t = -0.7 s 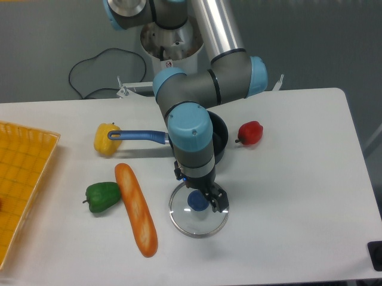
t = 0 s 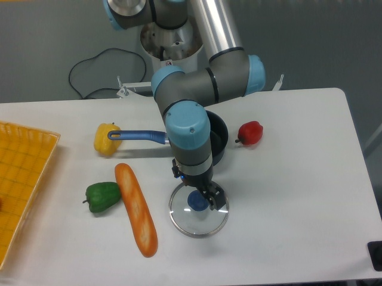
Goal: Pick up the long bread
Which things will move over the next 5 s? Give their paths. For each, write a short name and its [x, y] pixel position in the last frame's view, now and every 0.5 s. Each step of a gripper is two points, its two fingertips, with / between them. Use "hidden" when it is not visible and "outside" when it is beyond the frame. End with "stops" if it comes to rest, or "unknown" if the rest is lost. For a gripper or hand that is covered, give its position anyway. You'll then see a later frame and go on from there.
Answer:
gripper: [214, 207]/[190, 184] [207, 207]/[180, 189] [193, 207]/[164, 196] [190, 206]/[159, 201] [184, 211]/[152, 210] [169, 225]/[137, 221] [163, 227]/[131, 222] [163, 227]/[132, 222] [164, 225]/[131, 225] [160, 226]/[129, 227] [161, 227]/[130, 228]

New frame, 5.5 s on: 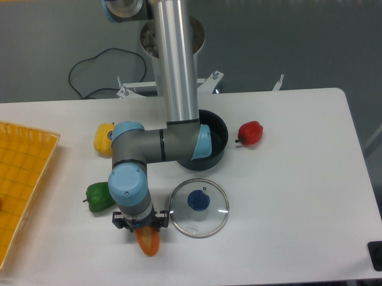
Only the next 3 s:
long bread: [137, 210] [137, 210] [140, 209] [142, 202] [145, 198] stops
gripper: [157, 228]/[135, 229] [153, 229]/[139, 229] [156, 229]/[142, 229] [158, 219]/[145, 216] [161, 215]/[147, 212] [164, 220]/[149, 217] [161, 221]/[146, 218]

